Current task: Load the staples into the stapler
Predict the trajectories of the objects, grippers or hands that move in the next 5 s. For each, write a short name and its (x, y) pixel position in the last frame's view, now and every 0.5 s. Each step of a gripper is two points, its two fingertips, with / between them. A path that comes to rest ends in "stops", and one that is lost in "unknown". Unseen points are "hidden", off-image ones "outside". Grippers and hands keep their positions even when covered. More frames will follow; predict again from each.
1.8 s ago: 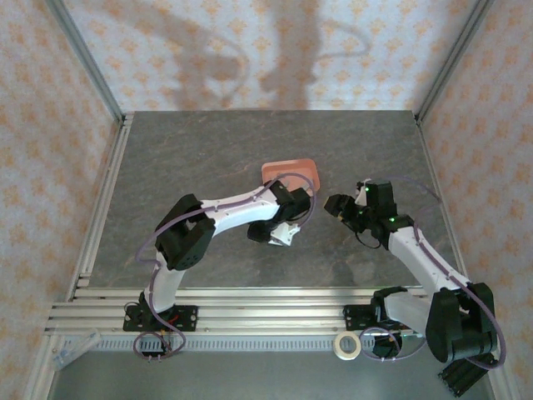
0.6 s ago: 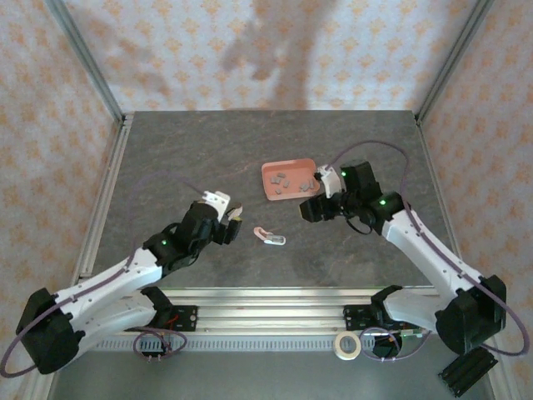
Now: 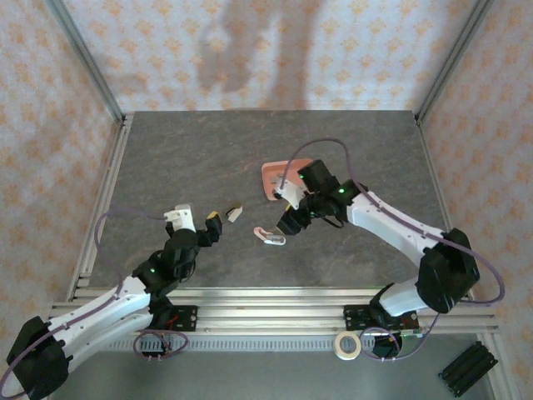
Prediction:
pink stapler: (270, 237) (270, 237) (277, 228) (284, 219) (291, 211) (303, 221) (294, 219) stops
robot's left gripper: (186, 215)/(213, 213) (188, 215)/(214, 212) (189, 215)/(216, 213) (193, 215)/(220, 214) (205, 209)/(231, 209) (214, 206)/(239, 206) (209, 207)/(234, 206) (209, 209)/(234, 208) (186, 211)/(211, 202) (175, 215)/(199, 202) (170, 218)/(194, 205)
robot's right gripper: (279, 225)/(288, 211) (266, 238)/(270, 222) (262, 241)/(264, 227) (258, 234)/(259, 228) (288, 200)/(292, 198) (303, 211)/(309, 211) (289, 209)/(294, 209) (285, 211)/(299, 210) (262, 193)/(283, 187) (236, 208)/(254, 194) (227, 216)/(244, 203)

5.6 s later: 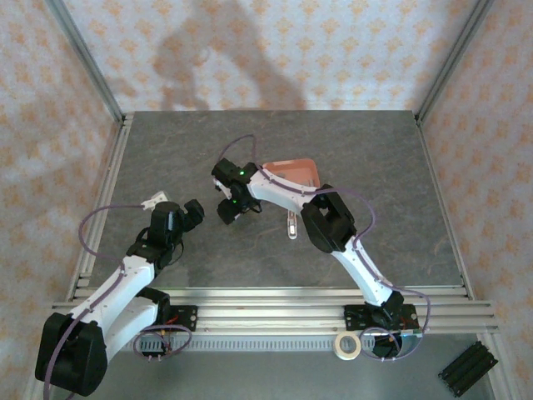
brown and white stapler: (235, 212) hidden (238, 211) (238, 211) (238, 211) (238, 211) hidden hidden hidden (251, 209) (250, 207)
robot's left gripper: (171, 218)/(194, 205) (171, 218)/(194, 205) (177, 222)/(200, 209) (181, 222)/(203, 210) (186, 218)/(206, 207) (181, 219)/(202, 208) (181, 219)/(202, 208) (181, 220)/(202, 209) (181, 220)/(202, 209) (183, 223)/(204, 212) (195, 212)/(213, 206)
robot's right gripper: (229, 219)/(245, 207) (235, 220)/(249, 210) (259, 234)/(274, 227) (262, 234)/(278, 231) (254, 223)/(269, 221) (240, 217)/(253, 215) (235, 216)/(246, 214) (239, 214)/(243, 214) (248, 217)/(250, 216) (254, 219)/(257, 219) (255, 217)/(256, 217)

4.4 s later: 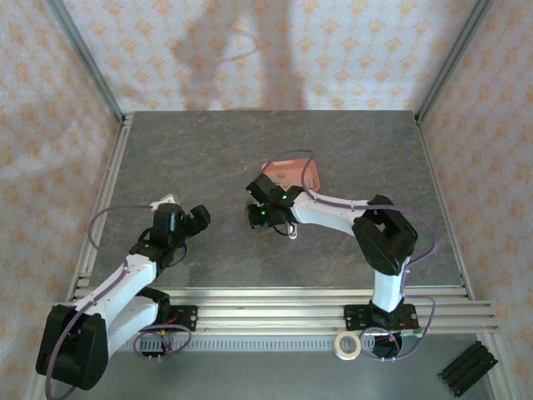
brown and white stapler: (252, 210) (249, 207) (253, 209) (248, 199) (245, 193) (245, 193) (245, 193) (249, 195) (256, 199) (263, 202) (263, 202)
robot's left gripper: (182, 222)/(203, 211) (190, 217)/(209, 209) (226, 208)/(243, 220) (234, 211)/(248, 230) (202, 199)/(227, 204) (186, 201)/(209, 196) (183, 204)/(205, 197) (185, 206)/(207, 199) (205, 196)/(222, 189) (250, 200)/(261, 199) (258, 199)/(265, 199)
robot's right gripper: (255, 220)/(257, 220) (252, 217)/(254, 217) (258, 221)/(258, 221) (261, 223)/(261, 223) (259, 212)/(272, 212) (239, 200)/(256, 192) (240, 196)/(254, 185) (245, 199)/(251, 193) (260, 204)/(265, 199) (269, 211)/(272, 204) (265, 206)/(268, 199)

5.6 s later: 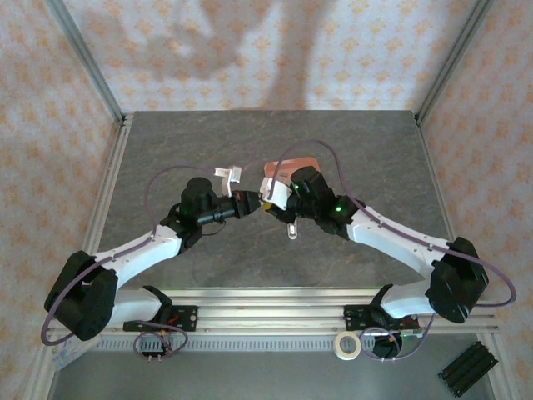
brown and white stapler: (263, 201) (259, 210) (261, 223) (265, 224) (267, 225) (268, 225) (269, 223) (270, 220) (271, 212) (276, 202) (274, 193)
robot's left gripper: (265, 197)/(266, 197) (260, 206)/(261, 208) (264, 216)/(265, 219) (267, 219)/(267, 222) (268, 221)/(268, 225) (260, 210)/(263, 223) (255, 211)/(259, 222) (258, 213)/(262, 224) (256, 210)/(264, 220) (253, 202)/(259, 198) (265, 205)/(263, 193)
robot's right gripper: (266, 203)/(269, 196) (279, 209)/(289, 190) (275, 229)/(279, 210) (273, 232)/(273, 220) (273, 232)/(273, 224) (277, 226)/(277, 222) (278, 225)/(278, 220) (277, 221)/(278, 217) (275, 210)/(276, 206) (278, 202)/(280, 198) (276, 194)/(278, 190)

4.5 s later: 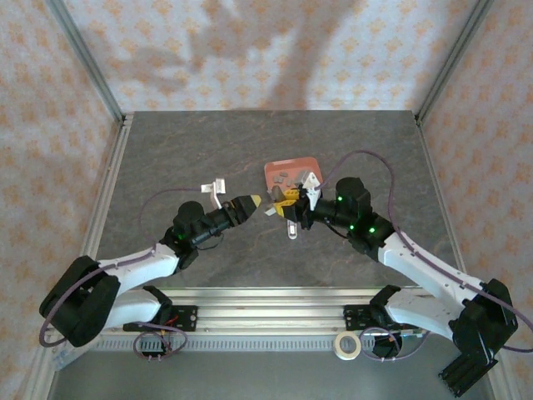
brown and white stapler: (276, 202) (274, 193) (271, 192) (270, 192) (270, 198) (266, 214) (262, 220) (264, 223) (266, 226) (271, 227) (279, 225)
robot's left gripper: (253, 202)/(260, 198) (265, 205)/(263, 193) (269, 201)/(265, 189) (268, 193)/(266, 187) (265, 192)/(264, 189) (260, 207)/(262, 206) (256, 215)/(260, 217) (265, 217)/(266, 221) (272, 221)/(271, 225) (284, 221)/(283, 225) (283, 219)/(284, 222)
robot's right gripper: (278, 202)/(280, 198) (276, 194)/(278, 190) (272, 192)/(274, 188) (270, 191)/(273, 187) (274, 197)/(281, 186) (291, 211)/(300, 201) (296, 211)/(307, 203) (311, 203)/(322, 200) (319, 198)/(330, 198) (318, 200)/(329, 200) (316, 202)/(327, 201)

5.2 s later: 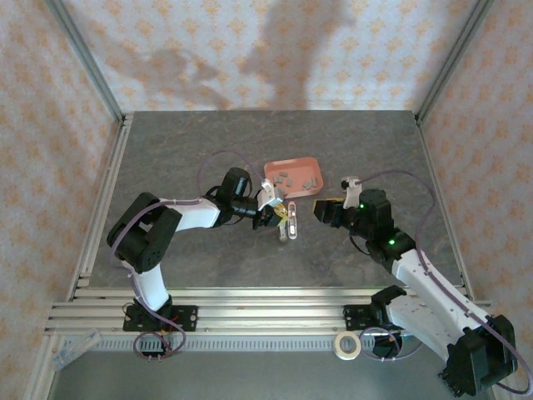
brown and white stapler: (282, 225) (278, 226) (275, 223) (274, 222) (273, 221) (272, 221) (272, 221) (272, 221) (272, 221) hidden hidden
robot's left gripper: (287, 214)/(287, 217) (283, 216)/(284, 220) (278, 211)/(279, 216) (274, 208)/(278, 216) (265, 191)/(276, 205) (237, 185)/(258, 193) (214, 203)/(238, 204) (213, 207)/(237, 208) stops
robot's right gripper: (315, 202)/(327, 201) (314, 203)/(326, 202) (312, 204)/(323, 203) (310, 202)/(322, 200) (306, 199)/(318, 197) (290, 207)/(306, 205) (275, 225)/(292, 224) (270, 231)/(287, 231) (266, 230)/(283, 230) (265, 231)/(282, 231) (264, 233)/(277, 233)

